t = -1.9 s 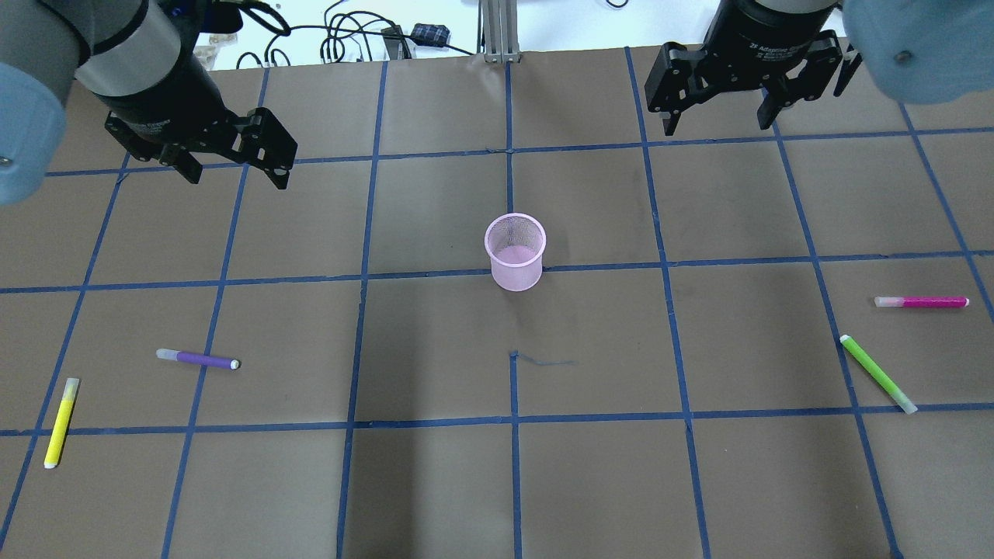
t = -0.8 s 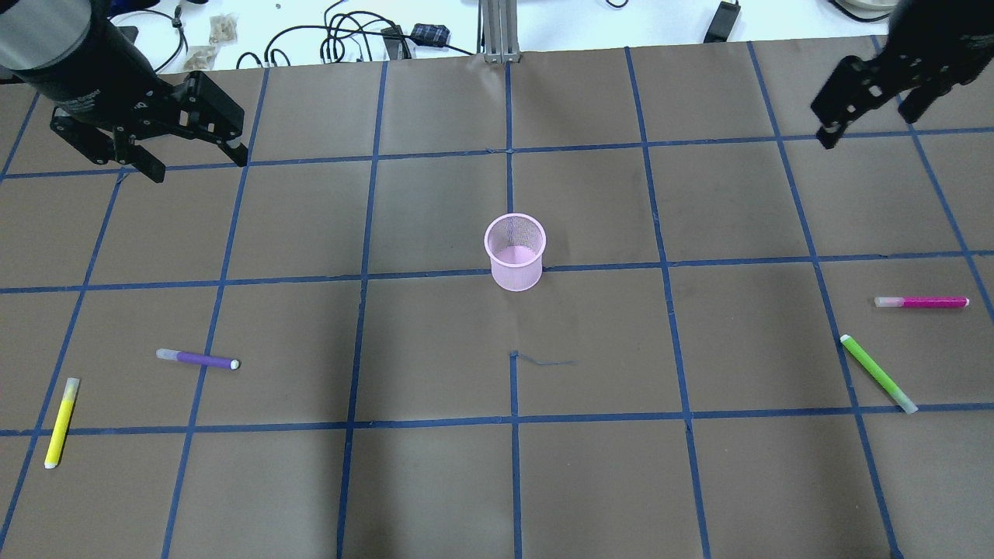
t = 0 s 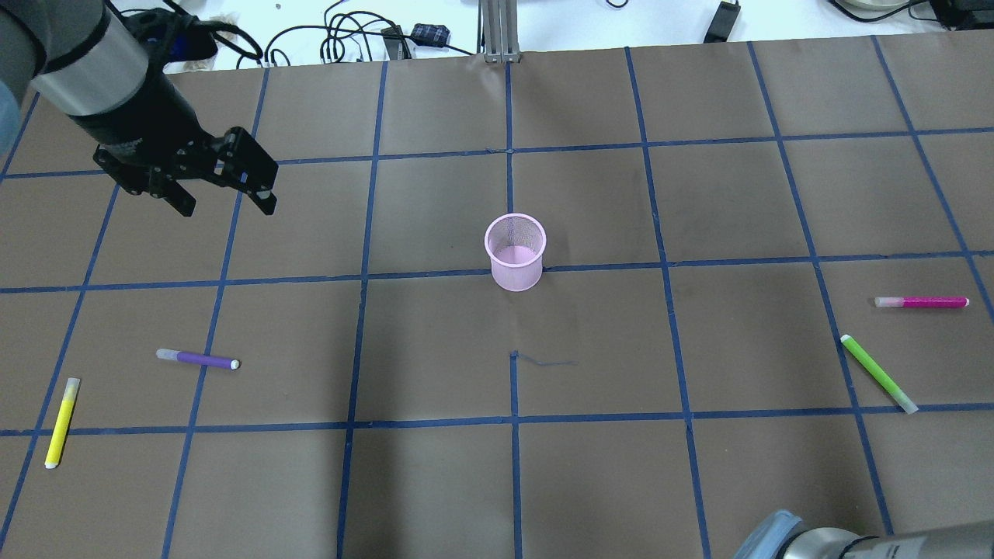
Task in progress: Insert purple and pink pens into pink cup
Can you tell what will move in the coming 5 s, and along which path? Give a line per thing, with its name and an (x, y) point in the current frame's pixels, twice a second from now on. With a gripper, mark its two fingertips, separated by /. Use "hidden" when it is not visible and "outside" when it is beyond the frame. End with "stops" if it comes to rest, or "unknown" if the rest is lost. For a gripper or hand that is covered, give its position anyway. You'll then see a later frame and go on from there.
pink pen: (921, 301) (921, 301) (921, 301) (921, 301) (921, 301) (921, 301) (923, 306) (935, 298) (915, 260) (829, 211) (711, 206)
robot's left gripper: (199, 206)/(273, 200) (187, 274)/(244, 303) (182, 302)/(224, 345) (200, 317)/(230, 363) (210, 334)/(219, 389) (219, 336)/(214, 392) (229, 338)/(213, 392) (226, 334)/(214, 387) (233, 335)/(222, 388) (225, 350)/(215, 401) (241, 348)/(231, 393)
robot's right gripper: outside outside (980, 289)/(974, 246) (964, 310)/(954, 268) (969, 321)/(955, 282) (964, 321)/(953, 290) (959, 314)/(954, 299) (971, 310)/(966, 299) (978, 265)/(974, 253) (869, 208)/(867, 197) (732, 205)/(733, 193)

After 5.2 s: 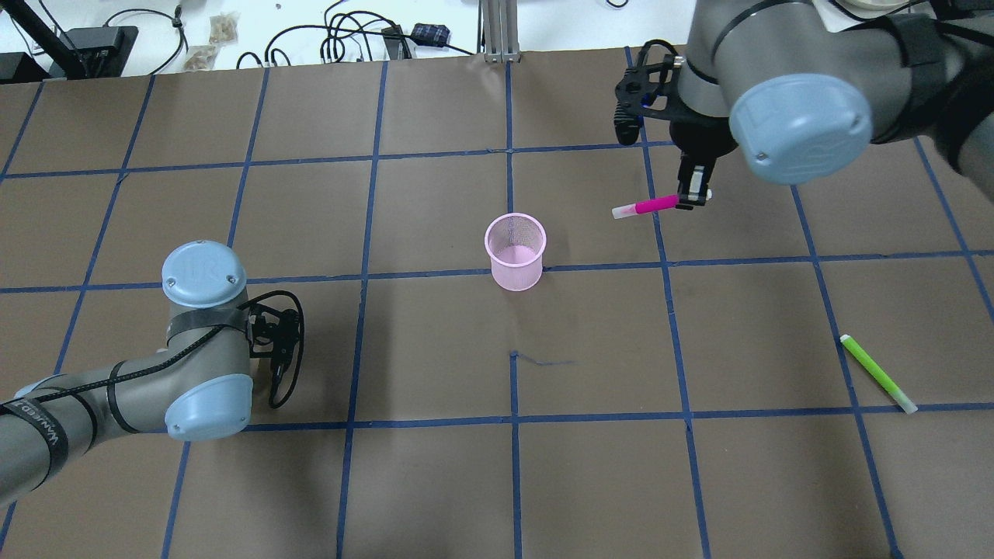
pink pen: (662, 203) (567, 189) (543, 212) (534, 245) (509, 254) stops
purple pen: hidden hidden hidden hidden hidden hidden hidden hidden hidden (222, 279) (328, 224)
robot's left gripper: (240, 350)/(230, 393) (239, 351)/(229, 393) (238, 352)/(228, 391) (236, 353)/(227, 390) (235, 353)/(226, 389) (227, 355)/(220, 391) (229, 363)/(224, 388) (228, 369)/(226, 379) (217, 334)/(214, 344) (254, 276)/(253, 287) (337, 195)/(339, 204)
robot's right gripper: (687, 206)/(688, 194) (585, 190)/(588, 179) (562, 215)/(565, 204) (559, 226)/(563, 211) (558, 229)/(572, 177) (619, 168)/(652, 112) (704, 135)/(771, 95) (702, 125)/(791, 116) (685, 112)/(771, 113) stops

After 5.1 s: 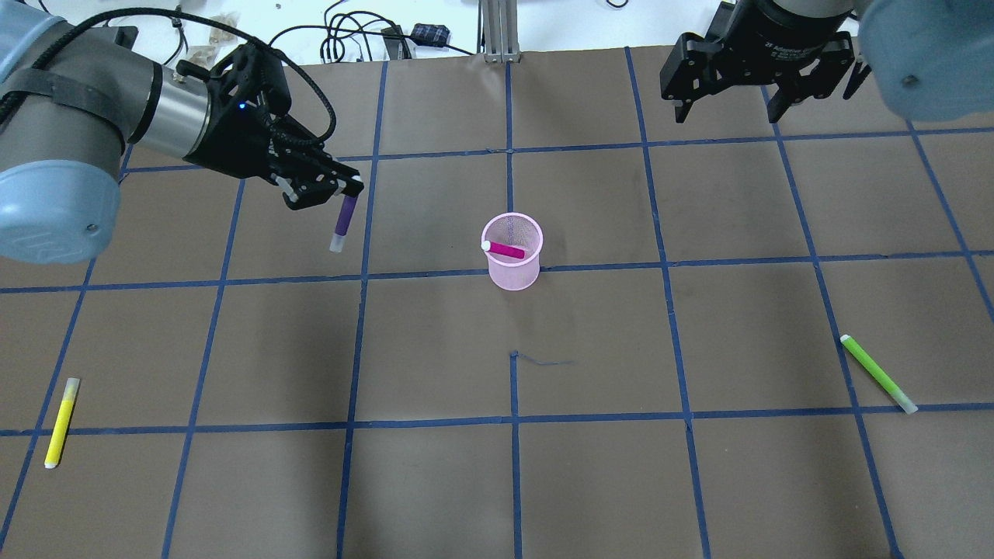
purple pen: (345, 216) (415, 203) (482, 192) (499, 199) (506, 204) (506, 219) (514, 240) (520, 245) stops
robot's left gripper: (353, 185)/(356, 194) (444, 147)/(447, 156) (491, 163)/(493, 173) (513, 168)/(516, 178) (515, 177)/(518, 186) (513, 180)/(518, 197) (494, 149)/(511, 199) (435, 67)/(468, 100) (325, 61)/(370, 78) (232, 123)/(295, 135) (220, 163)/(294, 170)

